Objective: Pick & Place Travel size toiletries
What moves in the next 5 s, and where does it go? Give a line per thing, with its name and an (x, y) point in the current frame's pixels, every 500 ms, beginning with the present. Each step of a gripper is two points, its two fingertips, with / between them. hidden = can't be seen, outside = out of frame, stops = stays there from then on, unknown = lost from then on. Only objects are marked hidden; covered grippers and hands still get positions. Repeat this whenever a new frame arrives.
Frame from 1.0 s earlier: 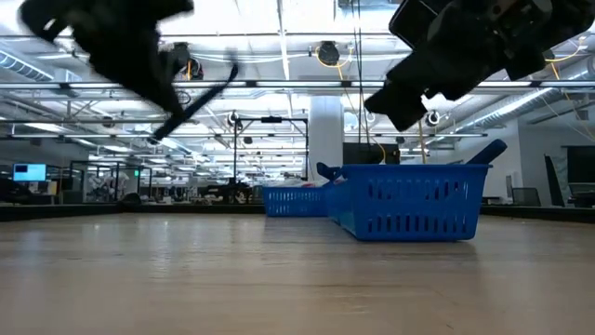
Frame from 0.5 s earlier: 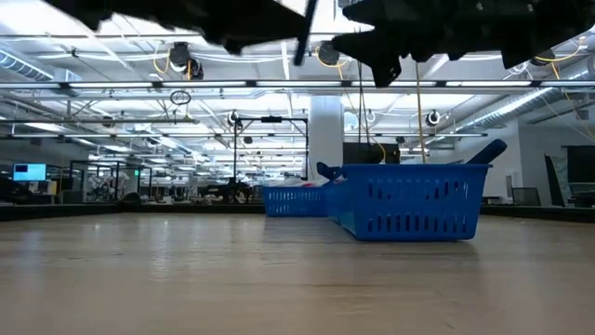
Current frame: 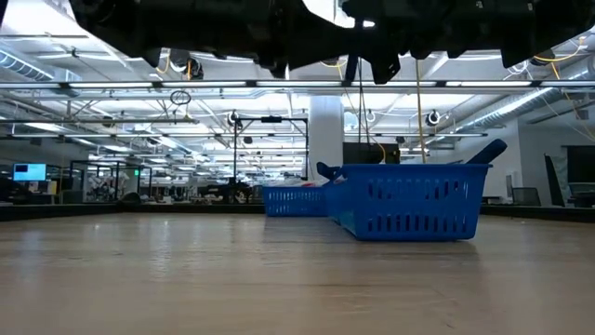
dark toothbrush: (357, 33) (362, 84) (368, 134) (368, 170) stops
blue plastic basket: (411, 201) (422, 201) (434, 202) (441, 202) stops
robot's left gripper: (356, 39)/(357, 39) (355, 53)/(356, 51) (296, 58)/(296, 58) (280, 62)/(281, 61) (202, 13)/(200, 11) (154, 69)/(153, 67) (137, 87)/(136, 86) (119, 74)/(117, 73) stops
robot's right gripper: (341, 16)/(332, 39) (337, 32)/(337, 33) (394, 152)/(393, 154) (372, 111)/(368, 135) outside/(451, 12) outside/(470, 25) (515, 1)/(483, 31) (502, 60)/(473, 83) (497, 97)/(469, 106) stops

